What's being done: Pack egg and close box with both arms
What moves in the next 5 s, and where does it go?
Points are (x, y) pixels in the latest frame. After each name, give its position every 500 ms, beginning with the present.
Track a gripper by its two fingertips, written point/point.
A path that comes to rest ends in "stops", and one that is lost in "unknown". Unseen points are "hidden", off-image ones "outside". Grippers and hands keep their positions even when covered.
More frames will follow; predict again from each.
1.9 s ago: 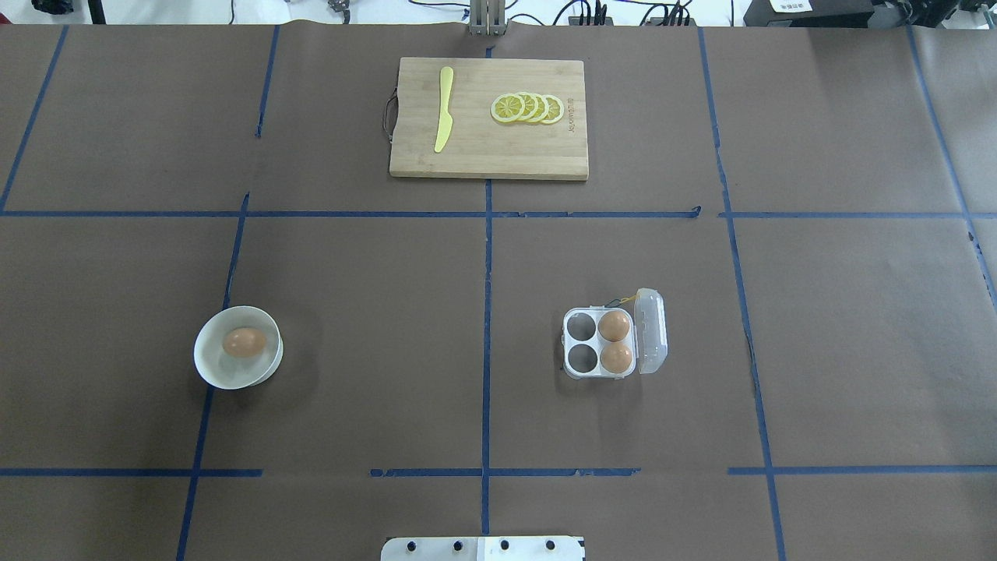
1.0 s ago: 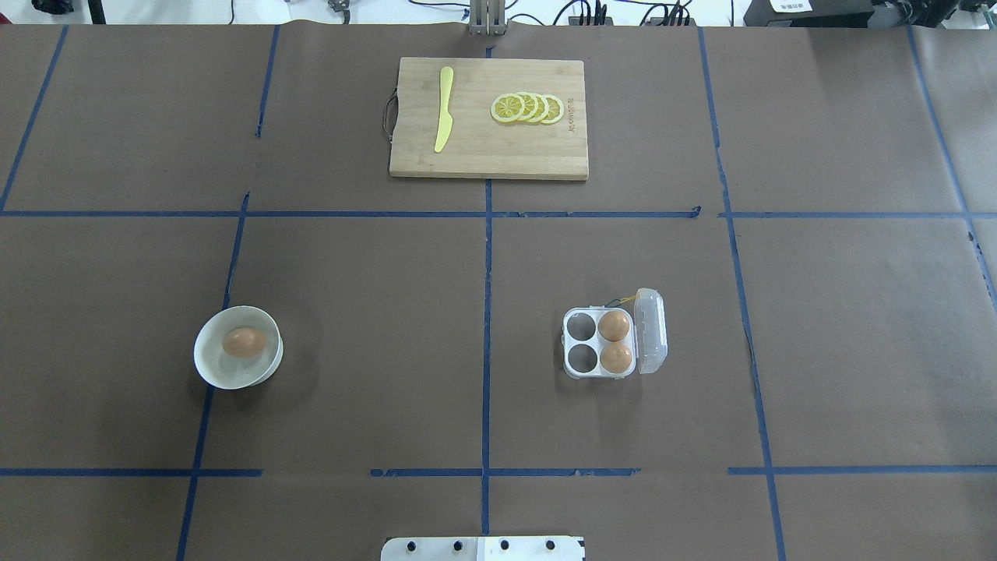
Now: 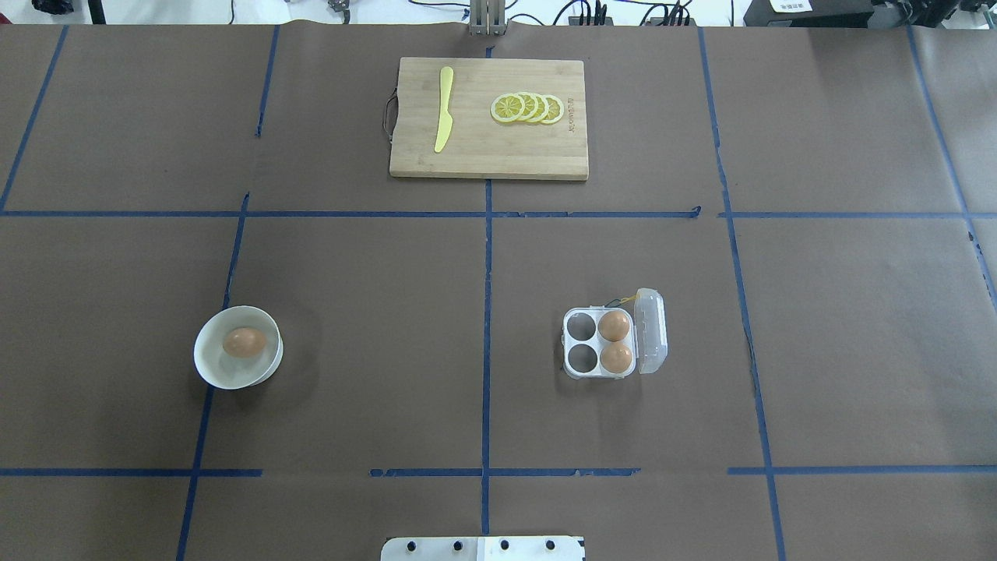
robot's left gripper: outside outside outside (95, 281)/(122, 327) (192, 324)/(211, 374) (214, 337)/(227, 383) (222, 331)/(233, 375) (231, 323)/(243, 366) (233, 322)/(246, 363) (239, 320)/(251, 360) (242, 322)/(254, 357)

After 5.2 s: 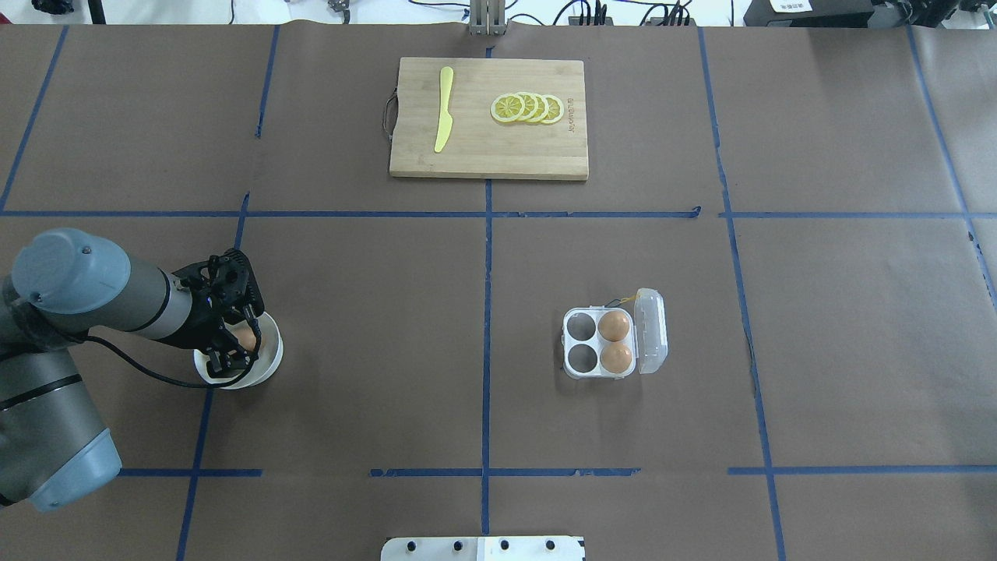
brown egg: (245, 341) (245, 339) (244, 334) (246, 326) (276, 315) (416, 318) (543, 334) (588, 341) (588, 348) (585, 356) (584, 358)
robot's left gripper: (241, 322)/(253, 358) (238, 323)/(250, 359) (238, 325)/(247, 352) (233, 318)/(243, 345) (257, 306)/(271, 332) (403, 314)/(426, 331) (541, 330)/(571, 338) (581, 337)/(613, 342) (574, 341)/(606, 346) (566, 345)/(603, 349) (553, 343)/(614, 349)

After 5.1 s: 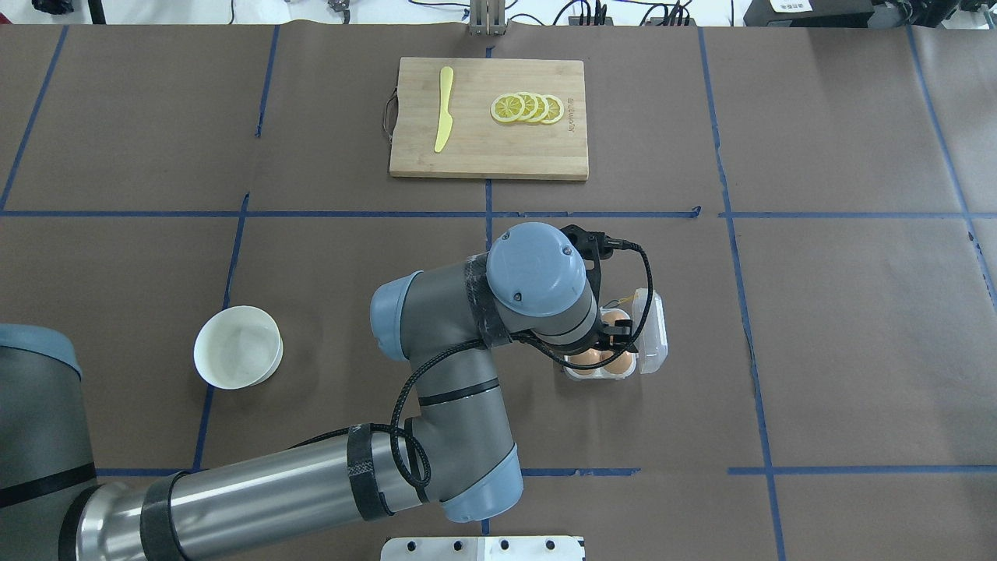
robot's left gripper: (553, 342)/(614, 349) (481, 333)/(541, 339) (382, 291)/(440, 301) (293, 252)/(349, 269) (179, 210)/(234, 239) outside/(35, 245) outside outside outside outside outside
robot's right gripper: outside (993, 314)/outside (800, 295)/(850, 296) (604, 318)/(656, 327) (539, 293)/(600, 306) (624, 228)/(688, 252) (827, 184)/(890, 205) outside outside outside outside

